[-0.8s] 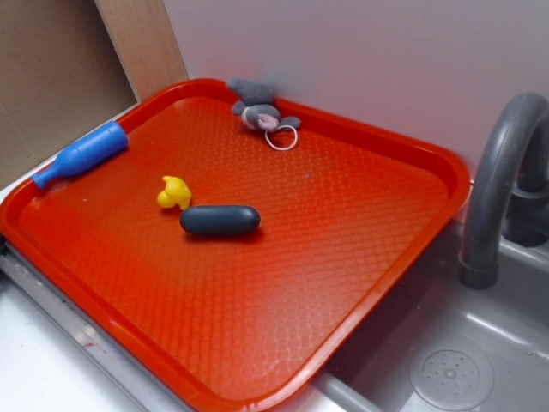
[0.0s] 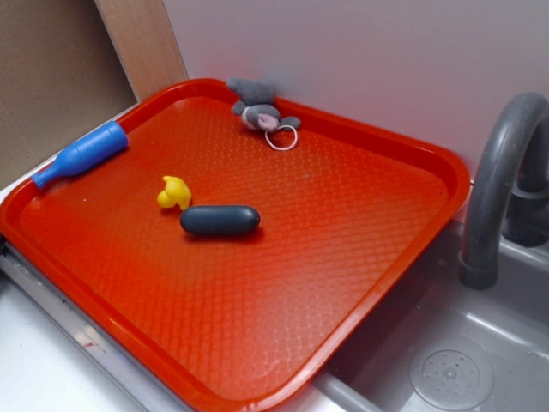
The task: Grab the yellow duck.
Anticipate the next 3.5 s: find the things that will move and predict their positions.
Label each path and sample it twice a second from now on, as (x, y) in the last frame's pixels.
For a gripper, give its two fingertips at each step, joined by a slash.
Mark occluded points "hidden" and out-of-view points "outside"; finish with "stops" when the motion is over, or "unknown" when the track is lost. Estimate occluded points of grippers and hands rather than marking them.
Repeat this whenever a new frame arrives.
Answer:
yellow rubber duck: (175, 193) (175, 193) (175, 193) (173, 193) (170, 192) (167, 192) (145, 142) hidden
robot's right gripper: outside (34, 86)/(95, 60) (126, 154)/(185, 142) (152, 207)/(212, 204) (160, 211)/(213, 210) (149, 214)/(188, 214) (136, 174)/(173, 173) (86, 58)/(118, 56)

